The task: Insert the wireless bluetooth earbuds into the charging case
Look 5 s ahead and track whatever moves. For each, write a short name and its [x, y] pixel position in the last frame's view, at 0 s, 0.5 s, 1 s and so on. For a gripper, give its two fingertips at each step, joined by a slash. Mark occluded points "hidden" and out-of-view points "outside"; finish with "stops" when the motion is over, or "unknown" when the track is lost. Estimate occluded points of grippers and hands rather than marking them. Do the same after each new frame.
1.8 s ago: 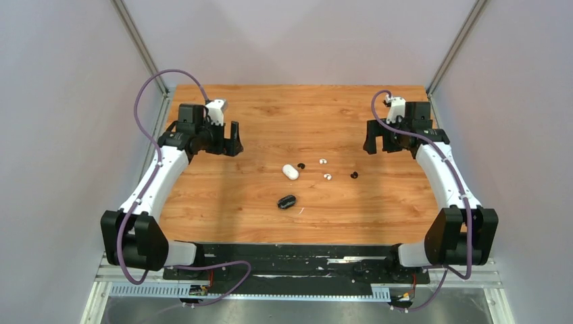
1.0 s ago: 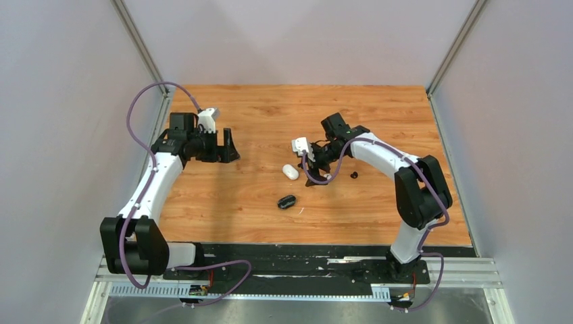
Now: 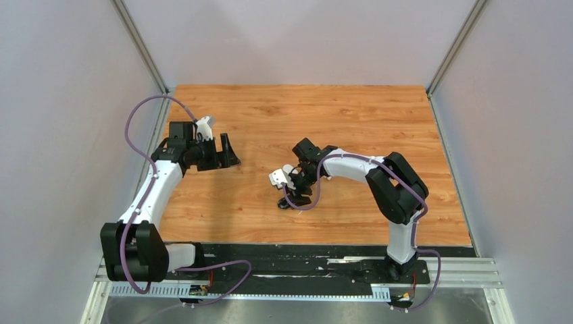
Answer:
black charging case: [286, 202] [288, 190] [290, 134] [290, 107] [290, 108] [292, 107] [292, 114] [291, 128] [288, 132] stops
robot's left gripper: [220, 165]/[239, 162] [230, 162]/[246, 157] [264, 124]/[272, 134] [277, 116]/[284, 127] [284, 106]/[288, 115] [290, 109]/[290, 110] [290, 116]/[290, 117] [286, 128]/[286, 130] [282, 132]/[283, 135] [283, 134]/[283, 137] [287, 132]/[288, 134]
robot's right gripper: [291, 208]/[286, 195] [292, 198]/[290, 189] [293, 125]/[296, 115] [293, 114]/[297, 104] [292, 116]/[295, 106] [292, 115]/[296, 105] [303, 127]/[311, 101] [296, 138]/[301, 121] [293, 136]/[299, 123] [299, 122]/[307, 111] [297, 132]/[302, 118]

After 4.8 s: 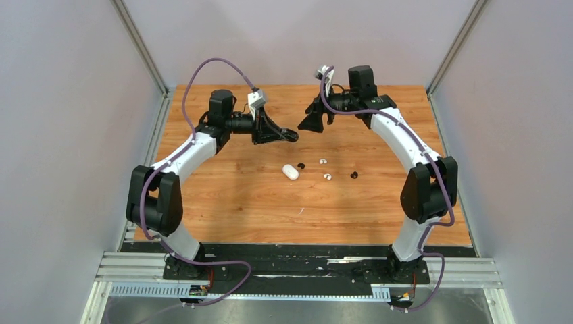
black charging case: [289, 135] [290, 132] [292, 130] [293, 130] [292, 129] [287, 130] [282, 131] [276, 132] [271, 142] [273, 141] [276, 138]
robot's left gripper: [285, 135]/[285, 137] [288, 129]/[289, 131] [288, 132]/[288, 134] [288, 134]/[289, 136] [286, 129]/[287, 131] [280, 132]/[280, 134] [278, 133]/[279, 135] [269, 135]/[270, 139] [267, 141]/[268, 146] [271, 141]/[271, 146] [273, 135]/[274, 140]
robot's right gripper: [298, 127]/[305, 113] [295, 135]/[300, 122] [297, 129]/[303, 117] [299, 126]/[306, 115] [322, 134]/[329, 120] [346, 169]/[351, 160] [357, 185]/[356, 169] [359, 182]/[358, 164] [356, 183]/[356, 165] [304, 137]/[306, 118] [283, 144]/[282, 126]

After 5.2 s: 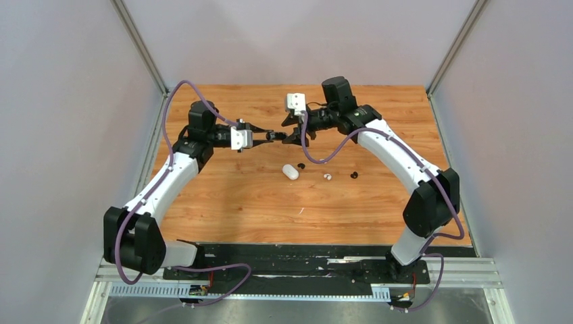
black charging case: [277, 136] [275, 132] [277, 130] [279, 128] [282, 128] [285, 127] [286, 129] [284, 134] [282, 138] stops
robot's left gripper: [274, 135]/[274, 140] [272, 132]/[272, 137] [272, 134]/[272, 139] [275, 128]/[275, 132] [275, 124]/[277, 129] [268, 116]/[277, 136] [275, 99]/[282, 106] [277, 118]/[282, 121] [281, 126]/[285, 129] [281, 129]/[285, 132] [282, 132]/[284, 134]
robot's right gripper: [282, 141]/[282, 126] [282, 136]/[283, 125] [284, 128]/[286, 118] [284, 124]/[285, 115] [285, 119]/[285, 118] [291, 121]/[291, 120] [291, 123]/[291, 122] [289, 126]/[289, 125] [288, 130]/[287, 129] stops

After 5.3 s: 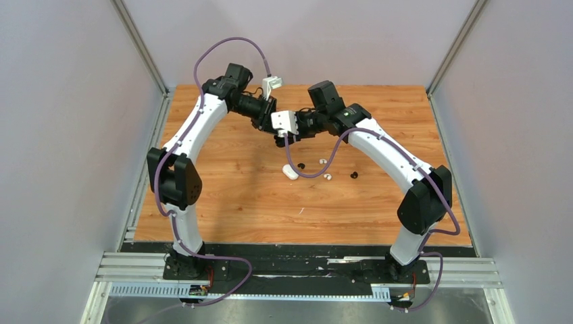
black charging case: [283, 140] [281, 138] [278, 136] [276, 138] [273, 136] [270, 130] stops
robot's left gripper: [283, 133]/[284, 134] [282, 131]/[284, 132] [276, 133]/[276, 134] [273, 131]/[273, 132] [269, 133]/[269, 133] [267, 125]/[267, 126] [268, 121]/[269, 122] [267, 126]/[268, 127] stops
robot's right gripper: [287, 131]/[287, 130] [287, 130]/[287, 124] [313, 119]/[317, 107] [331, 145]/[337, 137] [339, 142]/[346, 136] [338, 144]/[346, 137] [350, 166]/[354, 160] [357, 179]/[356, 168] stops

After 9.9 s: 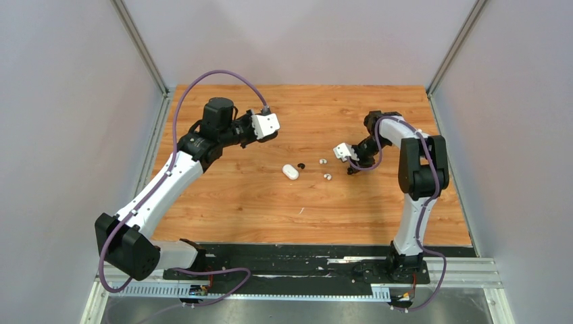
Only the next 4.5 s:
black charging case: [268, 133] [268, 134] [268, 134] [268, 134] [268, 134] [268, 134] [272, 135] [277, 137] [287, 138] [297, 140]
black earbud: [350, 172] [348, 175] [348, 177] [348, 177] [348, 177] hidden hidden [332, 123] hidden hidden
robot's left gripper: [264, 127]/[264, 128] [263, 128]/[264, 129] [264, 128]/[264, 129] [264, 128]/[264, 128] [264, 128]/[264, 128] [264, 128]/[264, 128] [264, 128]/[264, 128] [272, 131]/[272, 131] [293, 129]/[293, 130] [299, 132]/[299, 132]
robot's right gripper: [354, 173]/[352, 168] [356, 181]/[354, 176] [353, 180]/[351, 175] [351, 179]/[349, 174] [351, 180]/[349, 175] [350, 179]/[348, 174] [350, 177]/[349, 174] [338, 138]/[338, 135] [311, 132]/[310, 129] [305, 145]/[304, 142]

